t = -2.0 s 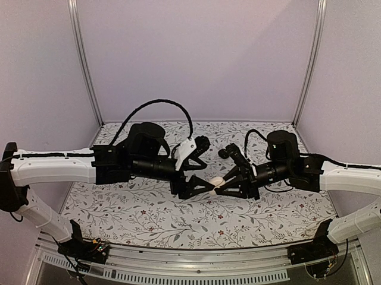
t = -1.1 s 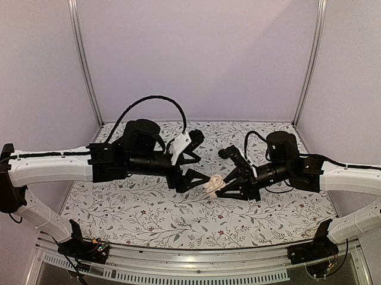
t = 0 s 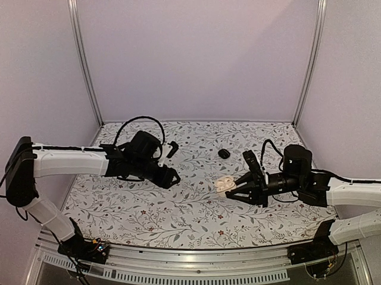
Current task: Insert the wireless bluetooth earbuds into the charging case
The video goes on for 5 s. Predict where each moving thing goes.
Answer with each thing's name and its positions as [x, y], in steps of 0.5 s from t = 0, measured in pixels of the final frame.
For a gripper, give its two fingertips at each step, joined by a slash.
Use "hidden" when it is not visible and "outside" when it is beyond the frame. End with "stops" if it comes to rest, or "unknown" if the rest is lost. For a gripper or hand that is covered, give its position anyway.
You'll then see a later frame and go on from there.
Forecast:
pale pink charging case: [225, 185] [232, 190] [237, 196] [235, 192] [230, 189] stops
robot's left gripper: [168, 174]/[179, 180] [166, 184]/[174, 192] [167, 178]/[173, 191] [171, 169]/[178, 177] [172, 179]/[182, 184] [171, 189]/[177, 200] [177, 177]/[182, 186] [171, 183]/[177, 194] [178, 184]/[184, 196] [181, 185]/[186, 194] [181, 188]/[185, 195]
robot's right gripper: [227, 194]/[227, 189] [233, 200]/[231, 194] [240, 207]/[237, 200] [237, 204]/[234, 196] [233, 200]/[230, 193] stops

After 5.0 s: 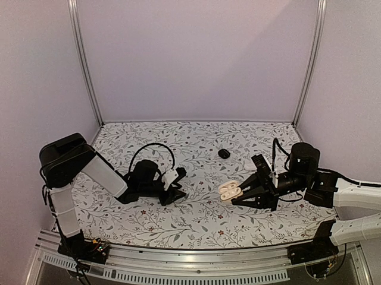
pale pink charging case: [230, 192] [228, 192] [226, 193] [226, 193] [226, 192] [226, 192] [224, 194] [219, 198] [214, 200] [209, 201] [208, 204]
pale wireless earbud: hidden hidden [175, 195] hidden hidden hidden [185, 186] hidden hidden hidden hidden
robot's left gripper: [181, 188]/[185, 195] [181, 188]/[183, 192] [177, 179]/[181, 185] [176, 190]/[179, 197] [180, 187]/[183, 192] [181, 187]/[182, 190] [184, 182]/[185, 185] [186, 197]/[187, 201] [187, 204]/[187, 209] [189, 201]/[188, 205] [190, 203]/[190, 207]
robot's right gripper: [233, 202]/[230, 195] [232, 202]/[230, 196] [228, 204]/[226, 197] [229, 202]/[226, 196] [229, 201]/[227, 195] [230, 201]/[228, 195] [226, 202]/[224, 197] [223, 208]/[221, 203] [214, 209]/[212, 203] [210, 211]/[209, 205] [209, 214]/[207, 208]

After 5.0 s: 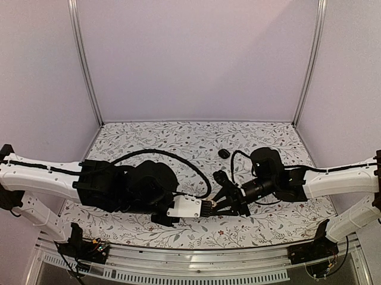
pale pink charging case: [208, 204] [204, 205] [204, 205] [203, 205] [202, 206] [201, 206] [202, 206] [204, 204] [207, 201] [210, 195] [219, 186]
robot's left gripper: [190, 203]/[190, 207] [191, 205]/[190, 209] [192, 207]/[191, 211] [191, 208]/[190, 212] [192, 209]/[191, 213] [192, 209]/[191, 213] [193, 209]/[191, 213] [197, 205]/[193, 213] [200, 198]/[196, 211] [196, 178]/[194, 204] [178, 189]/[183, 204]
robot's right gripper: [209, 214]/[207, 208] [205, 214]/[204, 209] [205, 215]/[204, 210] [205, 216]/[203, 211] [204, 216]/[203, 210] [204, 216]/[202, 210] [203, 214]/[201, 209] [204, 213]/[202, 207] [207, 211]/[204, 205] [211, 205]/[208, 199] [224, 190]/[223, 185]

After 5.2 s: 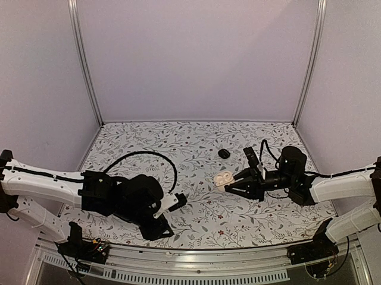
pale pink charging case: [224, 181] [224, 182] [224, 183] [225, 183] [225, 183] [225, 183] [224, 181] [220, 180] [214, 180] [210, 181] [208, 182]
pale wireless earbud: [168, 254] [168, 254] hidden hidden hidden hidden [180, 223] [185, 213] [194, 195] [199, 183] [198, 183]
robot's left gripper: [167, 225]/[172, 235] [160, 248]/[164, 259] [168, 246]/[171, 257] [161, 250]/[165, 260] [168, 250]/[170, 258] [167, 251]/[169, 256] [174, 239]/[175, 243] [186, 198]/[188, 200] [190, 183]/[192, 185] [194, 183]/[196, 184] [194, 181]/[195, 182]
robot's right gripper: [226, 188]/[225, 184] [227, 189]/[226, 185] [227, 191]/[226, 186] [227, 191]/[226, 187] [228, 191]/[226, 187] [228, 192]/[226, 187] [226, 191]/[225, 186] [219, 187]/[220, 181] [211, 188]/[212, 181] stops

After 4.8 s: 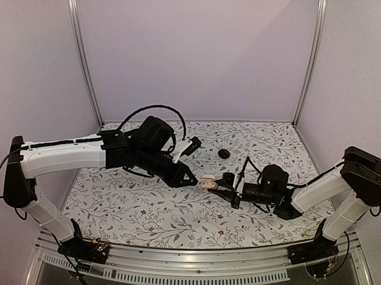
pale wireless earbud: [198, 183] [198, 183] [197, 183] [198, 184] [200, 184] [201, 184] [201, 184] [202, 184] [205, 183] [208, 183] [210, 184]
robot's left gripper: [194, 181]/[195, 182] [193, 181]/[194, 182] [192, 181]/[194, 182] [193, 183]/[195, 184] [195, 182]/[197, 183] [196, 183]/[197, 184] [196, 184]/[197, 185] [196, 186]/[198, 187] [198, 184]/[200, 185] [200, 183]/[207, 186] [197, 168]/[211, 178]

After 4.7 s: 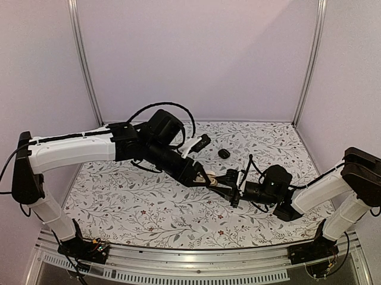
pale pink charging case: [208, 179] [213, 182] [215, 187] [214, 193] [213, 195] [213, 194] [213, 193] [212, 193] [210, 192] stops
pale wireless earbud: [209, 182] [212, 185] [213, 190] [213, 196] [212, 197] [211, 197] [211, 196] [210, 196] stops
robot's left gripper: [200, 180]/[210, 185] [190, 159]/[202, 174] [179, 150]/[186, 181] [195, 168]/[197, 203] [198, 170]/[199, 205] [202, 171]/[202, 204] [205, 171]/[205, 202] [208, 173]/[208, 201] [209, 175]/[210, 202] [212, 176]/[212, 202] [215, 176]/[215, 201]
robot's right gripper: [207, 186]/[209, 179] [214, 187]/[215, 180] [217, 195]/[215, 187] [217, 201]/[214, 195] [217, 203]/[213, 196] [216, 202]/[213, 195] [216, 202]/[213, 195] [215, 202]/[212, 195] [213, 203]/[209, 197] stops

